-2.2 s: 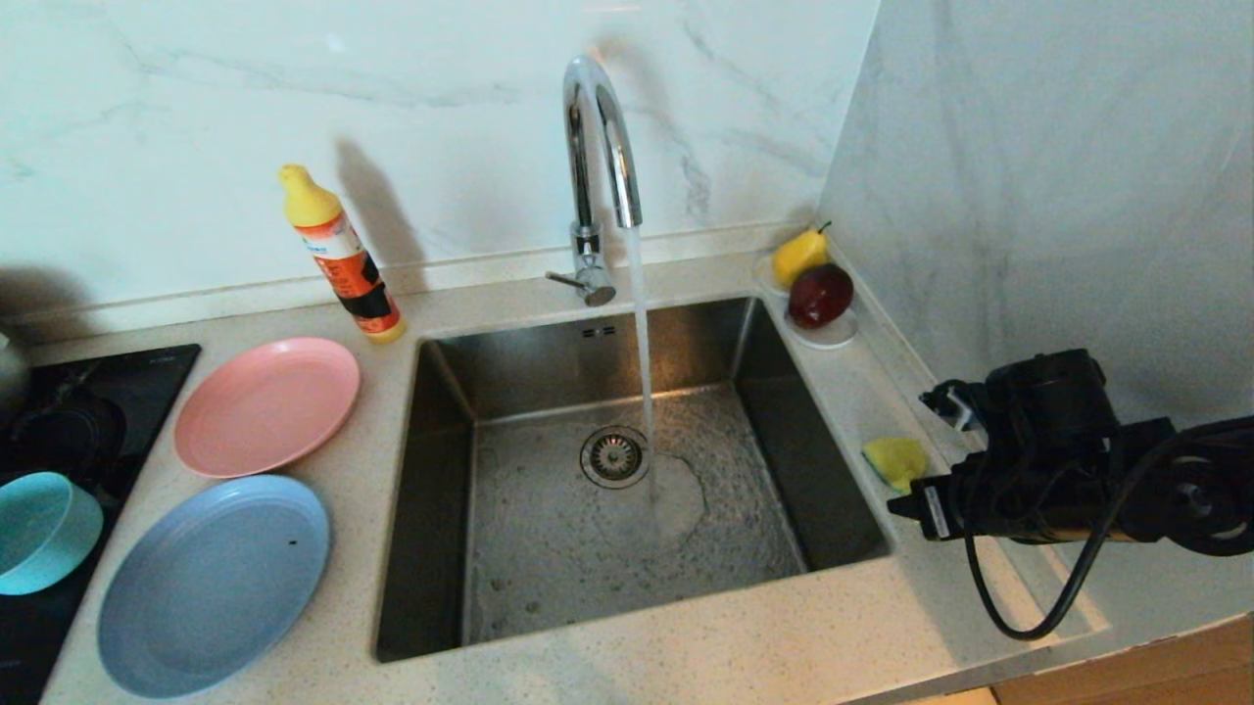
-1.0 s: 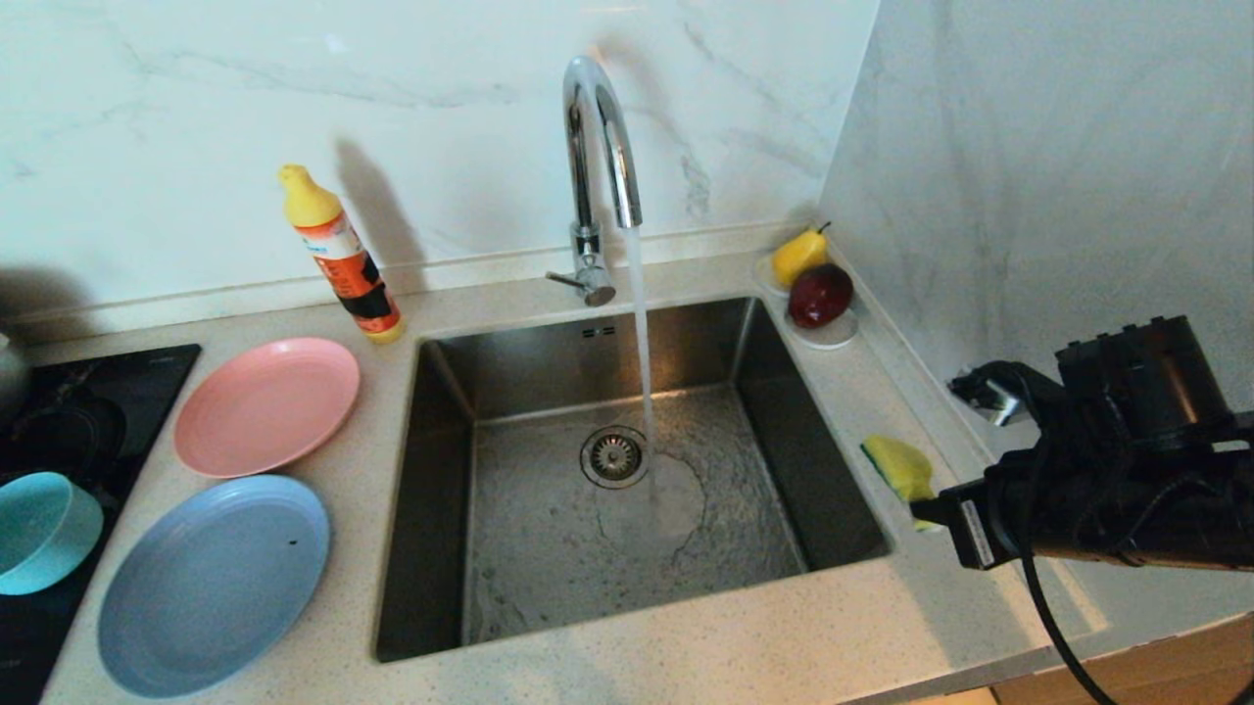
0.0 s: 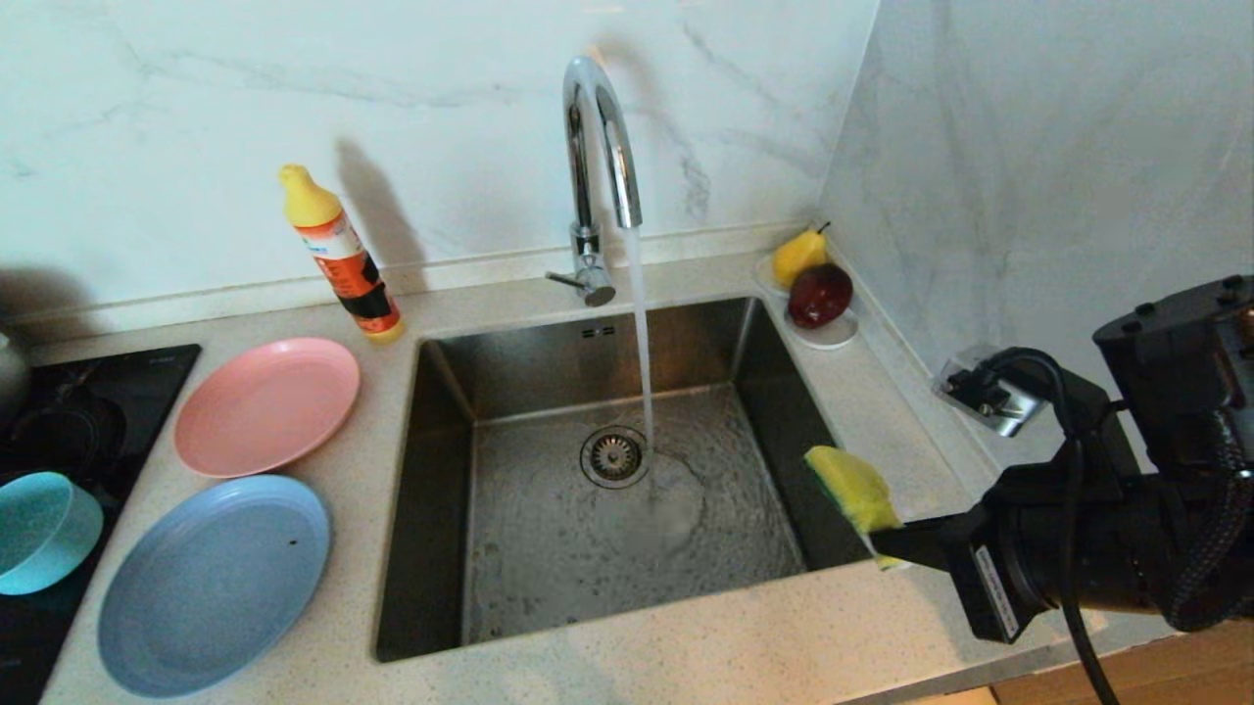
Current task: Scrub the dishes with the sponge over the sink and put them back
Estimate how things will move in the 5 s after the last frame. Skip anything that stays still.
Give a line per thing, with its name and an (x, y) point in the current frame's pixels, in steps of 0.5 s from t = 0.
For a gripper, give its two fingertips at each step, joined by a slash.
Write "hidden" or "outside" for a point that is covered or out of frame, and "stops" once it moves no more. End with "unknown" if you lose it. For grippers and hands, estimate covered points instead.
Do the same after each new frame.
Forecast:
yellow and green sponge: (856, 501) (834, 510) (824, 526) (812, 516) (796, 493) (786, 487) (781, 491) (775, 496) stops
robot's right gripper: (871, 547)/(873, 546) (844, 552)/(846, 552) (836, 573)/(837, 572) (824, 557)/(825, 556) (801, 532)/(803, 531) (788, 521)/(790, 520) (785, 533)/(787, 533) (777, 535)/(779, 534) (771, 536)/(773, 535) stops

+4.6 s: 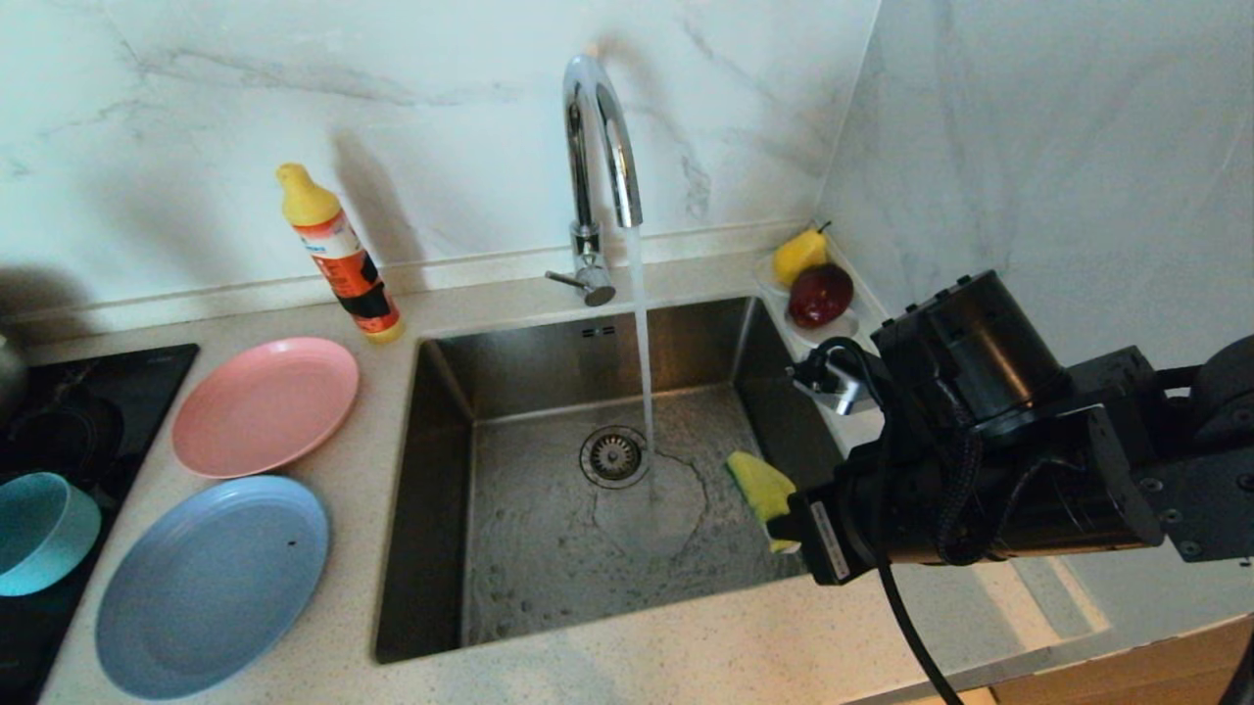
turquoise bowl: (35, 533) (34, 535) (12, 564) (3, 538) (5, 422) (118, 360) (300, 364) (459, 369) (521, 381) (582, 394) (615, 400)
robot's left gripper: outside outside outside outside outside (74, 356)/(77, 354) (283, 361)/(285, 360) (430, 392)/(432, 391) (526, 409)/(528, 408) (557, 416)/(560, 416) (570, 412)/(572, 411)

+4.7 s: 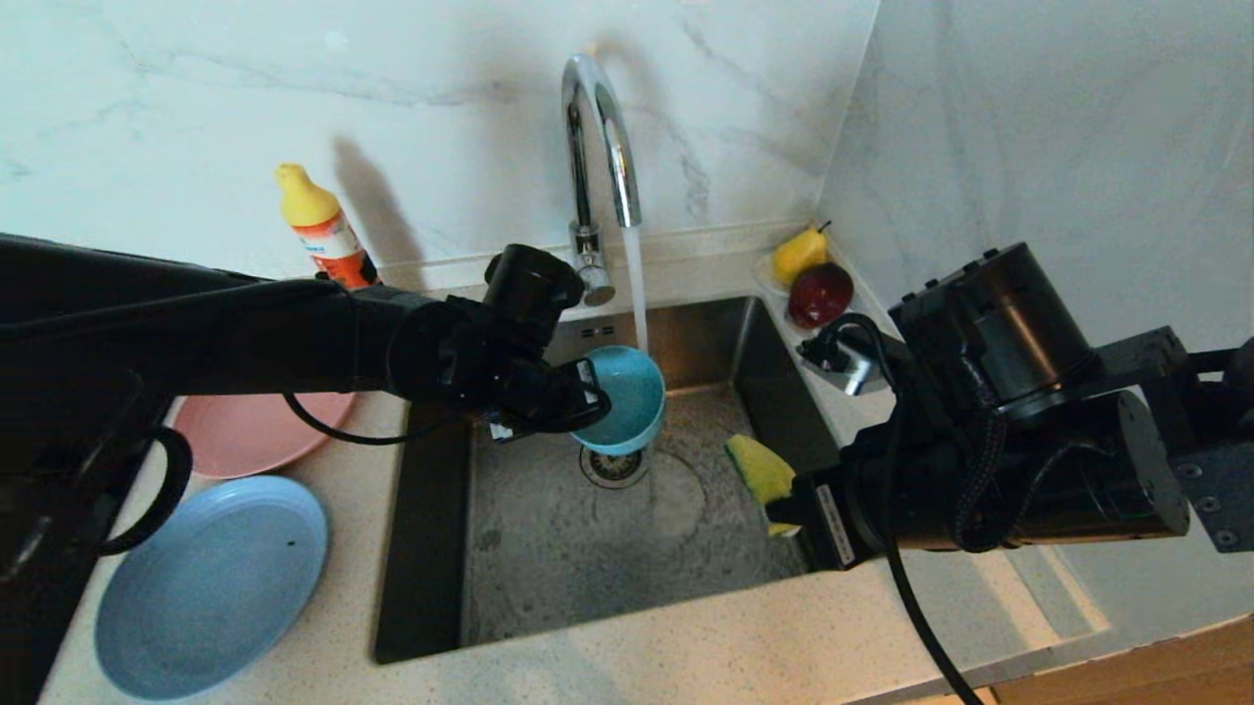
yellow and green sponge: (766, 484) (768, 482) (770, 480) (776, 478) (778, 478) (784, 480) (785, 481) (785, 487) (782, 495) (757, 504) (733, 513)
turquoise bowl: (611, 400) (618, 400) (625, 401) (630, 402) (619, 405) (547, 355) (474, 246) (426, 142) (368, 82) (396, 212) (423, 343)
robot's left gripper: (567, 413)/(569, 412) (577, 407)/(579, 407) (583, 413)/(585, 412) (587, 412)/(589, 411) (575, 417)/(577, 416) (495, 384)/(498, 383) (417, 248)/(420, 247) (380, 139)/(382, 139) (320, 84)/(323, 83) (337, 136)/(340, 135) (377, 325)/(380, 325)
robot's right gripper: (766, 520)/(767, 519) (768, 521)/(770, 521) (772, 517)/(774, 516) (778, 516)/(779, 515) (779, 515)/(781, 514) (787, 520)/(788, 520) (787, 515)/(789, 514) (783, 520)/(784, 519) (784, 532)/(786, 531) (777, 533)/(779, 532) (745, 567)/(746, 565)

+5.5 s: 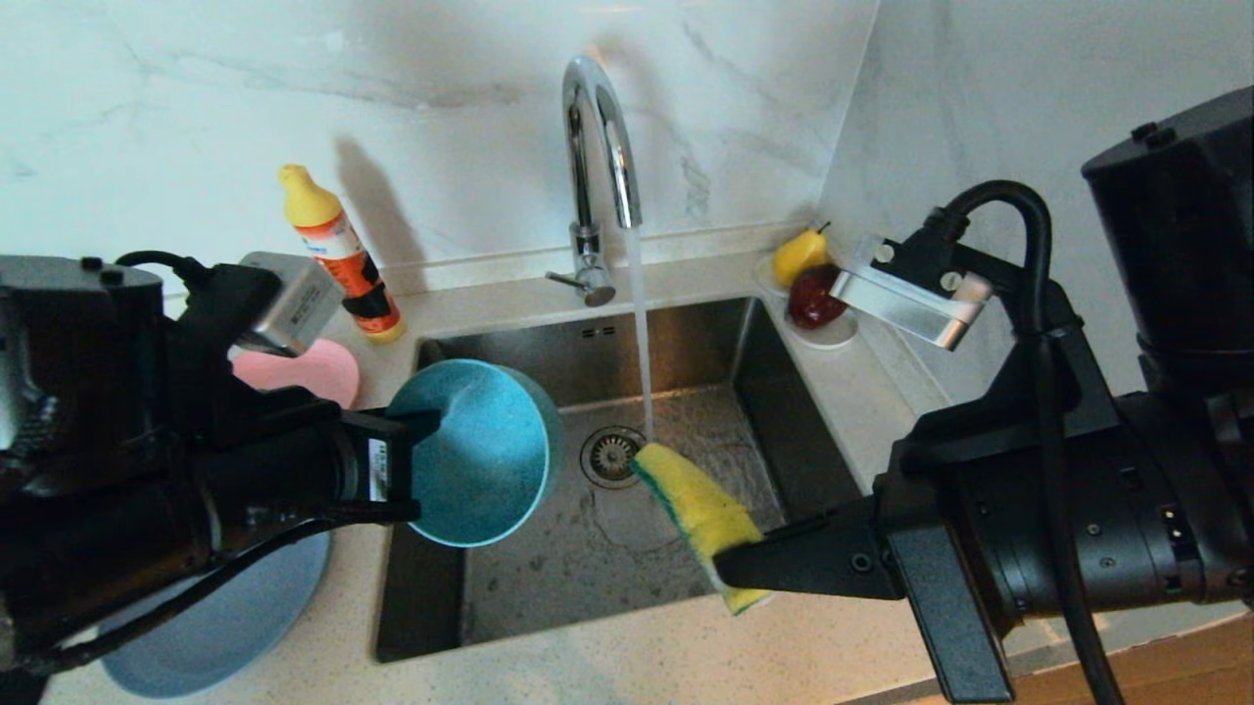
yellow and green sponge: (703, 523) (613, 550) (591, 514) (613, 472) (609, 461) (607, 448) (615, 448) (616, 471) (589, 488) (569, 497) (578, 488)
turquoise bowl: (470, 452) (536, 430) (566, 433) (576, 465) (581, 486) (579, 488) (575, 471) (573, 449) stops
robot's left gripper: (427, 414)/(430, 415) (481, 403)/(484, 403) (517, 405)/(520, 405) (520, 419)/(523, 420) (528, 447)/(531, 448) (527, 445)/(529, 446) (522, 430)/(524, 431) (515, 408)/(518, 408) stops
robot's right gripper: (713, 585)/(715, 583) (603, 607)/(605, 605) (571, 572)/(574, 571) (605, 505)/(607, 505) (588, 500)/(590, 500) (602, 440)/(604, 440) (646, 469)/(648, 469) (627, 509)/(629, 509) (587, 534)/(590, 533) (545, 539)/(548, 539) (577, 530)/(579, 530)

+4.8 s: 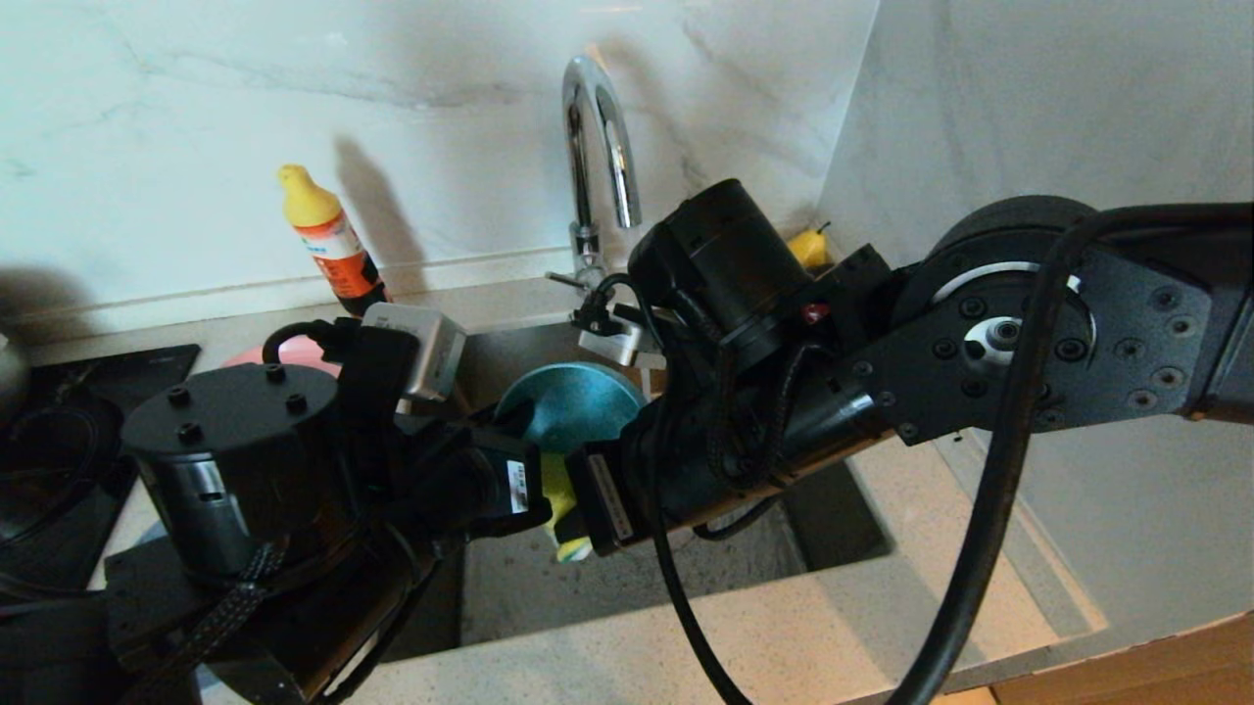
yellow and green sponge: (562, 501) (601, 469) (621, 437) (621, 422) (618, 428) (622, 437) (615, 449) (590, 475) (571, 510) (576, 513) (610, 475)
robot's right gripper: (548, 546)/(550, 545) (609, 503)/(611, 503) (623, 454)/(625, 454) (625, 421)/(627, 421) (583, 441)/(585, 441) (600, 456)/(602, 456) (641, 466)/(643, 466) (590, 515)/(592, 515) (550, 558)/(552, 557) (566, 555)/(569, 554) (620, 514)/(622, 514)

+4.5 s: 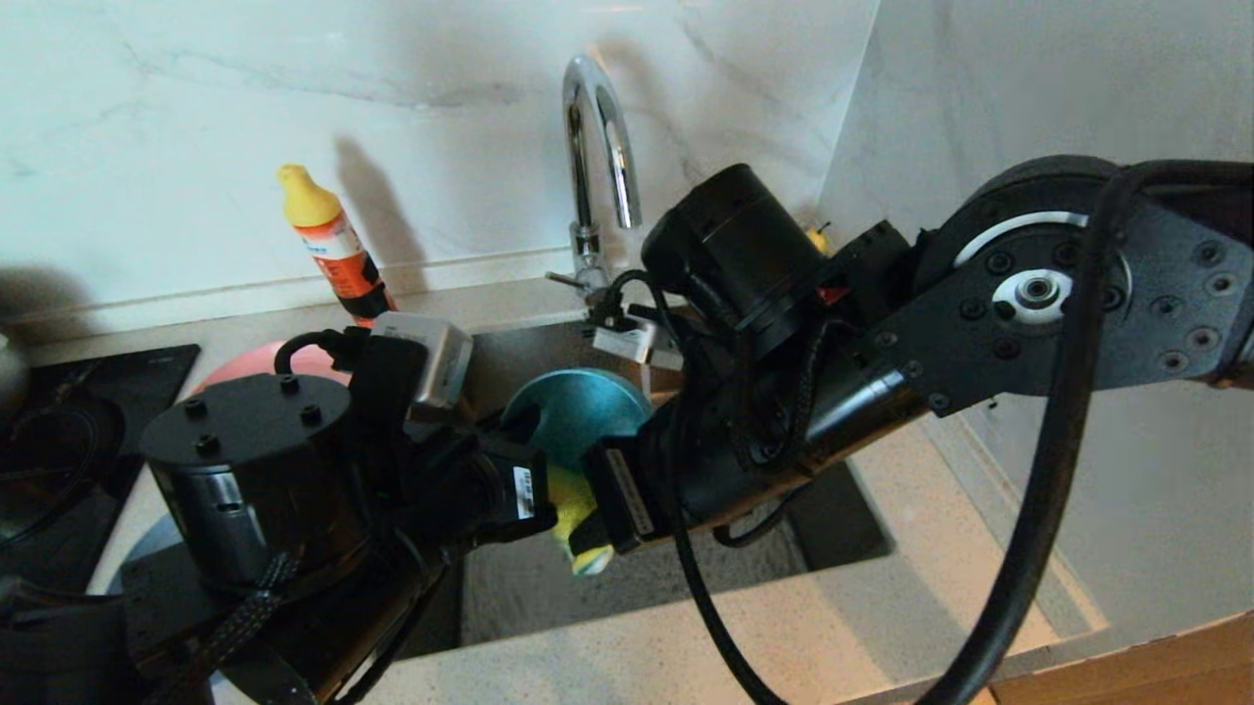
yellow and green sponge: (574, 515) (608, 478) (642, 440) (689, 404) (752, 379) (774, 386) (781, 401) (780, 408) (783, 411) stops
turquoise bowl: (578, 450) (575, 452) (572, 453) (566, 454) (559, 458) (572, 458) (584, 425) (587, 397) (602, 393) (611, 388) (611, 387)
robot's left gripper: (524, 409)/(526, 410) (520, 410)/(523, 410) (517, 411)/(520, 411) (516, 414)/(519, 415) (502, 432)/(505, 432) (526, 431)/(528, 431) (534, 429)/(536, 429) (540, 403)/(542, 402) (554, 402)/(556, 401) (568, 394)/(570, 393) (570, 395)/(572, 395)
robot's right gripper: (562, 559)/(564, 558) (617, 516)/(619, 516) (657, 464)/(659, 464) (705, 413)/(707, 414) (754, 382)/(756, 382) (772, 397)/(774, 398) (783, 427)/(785, 428) (781, 430)/(783, 431) stops

